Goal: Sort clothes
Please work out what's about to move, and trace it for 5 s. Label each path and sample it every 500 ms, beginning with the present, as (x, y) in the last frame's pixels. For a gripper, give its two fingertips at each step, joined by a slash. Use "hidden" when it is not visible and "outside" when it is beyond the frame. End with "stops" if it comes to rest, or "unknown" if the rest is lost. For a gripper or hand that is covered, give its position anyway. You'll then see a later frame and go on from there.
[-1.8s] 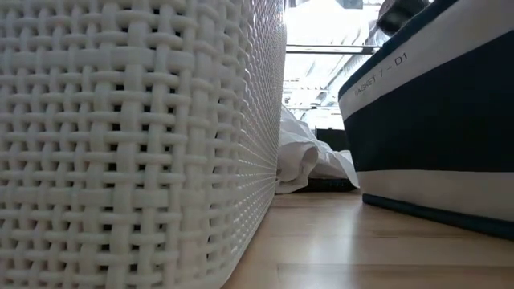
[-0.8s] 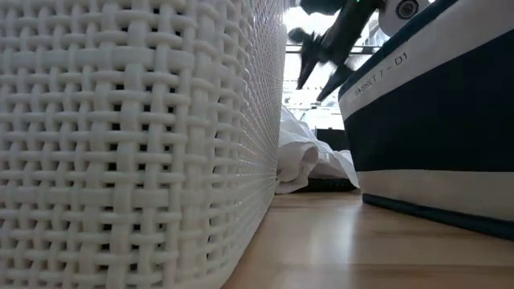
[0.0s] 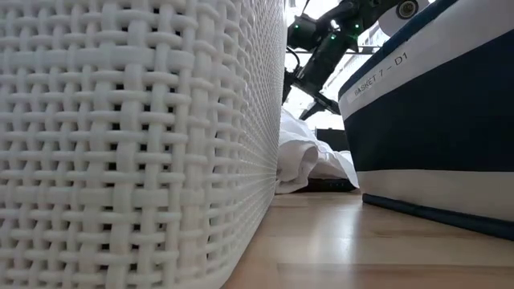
white cloth garment: (283, 140) (288, 125) (294, 110) (299, 98) hidden (430, 16) hidden hidden hidden hidden hidden
white shirt: (307, 164) (307, 163) (307, 163) (307, 162) (308, 156) stops
black robot gripper: (279, 108)/(300, 120) (282, 86)/(297, 94) (285, 64)/(295, 69) (288, 47)/(292, 49) outside outside outside outside outside (302, 145)/(330, 152) (311, 129)/(323, 132)

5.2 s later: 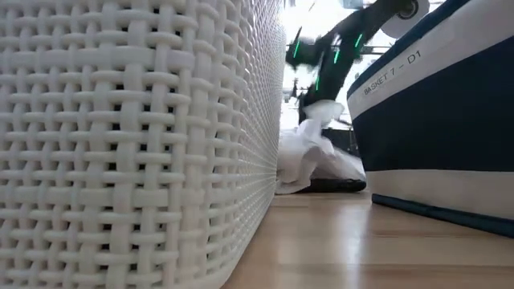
white shirt: (311, 154) (335, 84) (375, 76) (369, 93) (369, 90) (369, 90) (369, 90) (369, 90) (370, 81) (371, 73) (371, 64)
black remote-like device: (332, 185) (335, 185) (344, 185) stops
black robot gripper: (315, 123)/(320, 124) outside outside outside outside outside (385, 68)/(418, 68) (414, 84)/(434, 84) outside outside outside

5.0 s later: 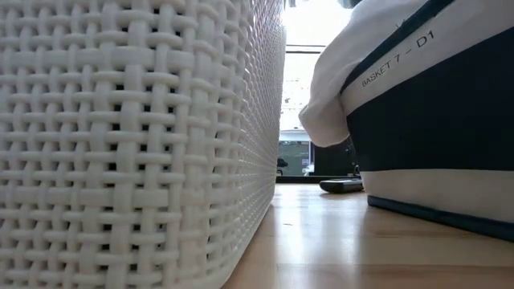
white shirt: (371, 64) (398, 47) (425, 30) (426, 36) (396, 67) (406, 60) stops
navy and white striped basket: (443, 120) (458, 116) (473, 113) (451, 114) (393, 121) (406, 121) stops
white woven plastic basket: (138, 140) (138, 140) (138, 140) (131, 137) (115, 128) (106, 120) (106, 120) (106, 120) (106, 120) (106, 120) (104, 129)
black robot gripper: outside outside outside outside (402, 92)/(418, 92) (416, 88)/(433, 88) (409, 84)/(430, 84) (402, 82)/(428, 82) (381, 71)/(419, 71) (371, 39)/(437, 36) outside

